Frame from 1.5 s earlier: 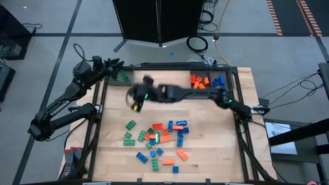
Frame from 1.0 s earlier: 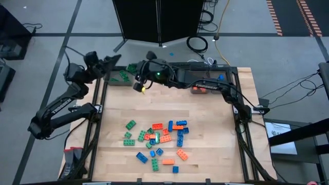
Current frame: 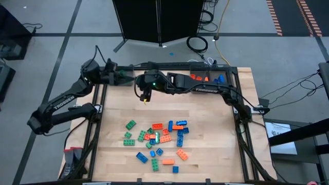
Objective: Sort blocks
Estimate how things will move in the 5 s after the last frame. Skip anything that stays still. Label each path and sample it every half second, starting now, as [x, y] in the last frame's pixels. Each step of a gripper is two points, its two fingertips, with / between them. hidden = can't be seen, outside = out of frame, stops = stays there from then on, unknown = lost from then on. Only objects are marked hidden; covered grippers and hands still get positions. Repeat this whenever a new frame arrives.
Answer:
long blue brick: [181, 123] [181, 123] [181, 123] [181, 123] [181, 123] [181, 123] [181, 123] [181, 123] [181, 123] [181, 123] [183, 114]
robot's left gripper: [134, 79]/[133, 79] [135, 79]/[134, 80] [139, 83]/[139, 83] [139, 81]/[139, 82] [139, 82]/[139, 82] [132, 74]/[133, 74] [120, 73]/[123, 73] [121, 74]/[128, 75] [120, 70]/[127, 72] stops
robot's right gripper: [137, 81]/[138, 76] [135, 81]/[136, 77] [135, 82]/[136, 78] [136, 84]/[137, 79] [136, 85]/[137, 80] [151, 89]/[153, 77] [156, 92]/[158, 80] [176, 120]/[174, 109] [184, 127]/[184, 116] [183, 125]/[183, 117] [183, 120]/[183, 118]

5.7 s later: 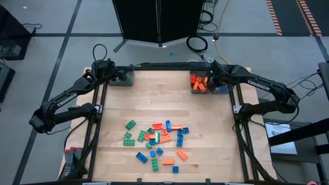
robot's right gripper: [216, 82]/[218, 80] [213, 82]/[220, 79] [193, 100]/[196, 92] [185, 129]/[185, 120] [184, 133]/[185, 124] [186, 121]/[187, 118] [214, 82]/[218, 80] [218, 76]/[222, 75] [197, 82]/[205, 76] [185, 129]/[182, 118] [184, 140]/[178, 131]

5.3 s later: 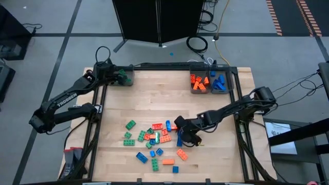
long blue brick: [180, 141] hidden hidden hidden hidden hidden hidden hidden [216, 78] stops
long orange brick: [176, 127] hidden hidden hidden [176, 119] stops
robot's right gripper: [183, 141]/[176, 133] [181, 143]/[174, 136] [176, 134]/[174, 131] [175, 119]/[175, 115] [209, 86]/[212, 85] [213, 75]/[218, 75] [194, 79]/[203, 77] [182, 119]/[184, 110] [181, 134]/[181, 125] [181, 128]/[182, 125] [188, 103]/[190, 100]

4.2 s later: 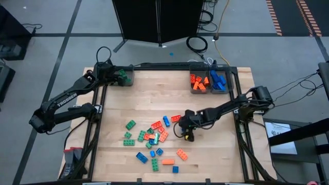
long orange brick: [176, 119] [176, 119] [176, 119] [176, 119] [176, 119] [176, 119] [176, 119] [176, 118] [174, 112] [172, 105] hidden
robot's right gripper: [181, 133]/[182, 124] [181, 126]/[182, 122] [204, 84]/[208, 83] [220, 73]/[224, 73] [215, 71]/[223, 73] [186, 75]/[191, 69] [176, 109]/[176, 99] [175, 124]/[174, 115] [175, 118]/[176, 114] [167, 94]/[169, 91] [181, 72]/[184, 70]

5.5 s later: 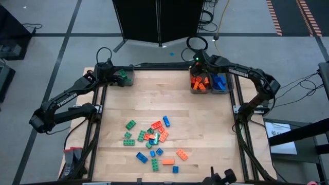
robot's right gripper: [198, 67]/[202, 66] [197, 74]/[200, 72] [196, 76]/[202, 72] [182, 81]/[186, 77] [169, 99]/[174, 94] [165, 115]/[170, 111] [164, 124]/[169, 120] [166, 123]/[169, 121] [161, 118]/[163, 115] [155, 100]/[157, 97] [165, 85]/[167, 82]

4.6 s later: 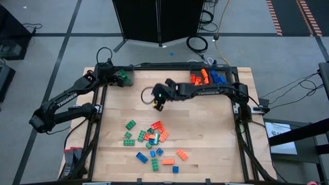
robot's right gripper: [156, 96]/[158, 92] [167, 83]/[169, 80] [183, 68]/[185, 65] [207, 69]/[211, 68] [217, 73]/[221, 72] [216, 69]/[220, 70] [222, 71]/[224, 74] [221, 76]/[223, 79] [217, 73]/[223, 78] [196, 67]/[203, 66] [180, 106]/[185, 100]

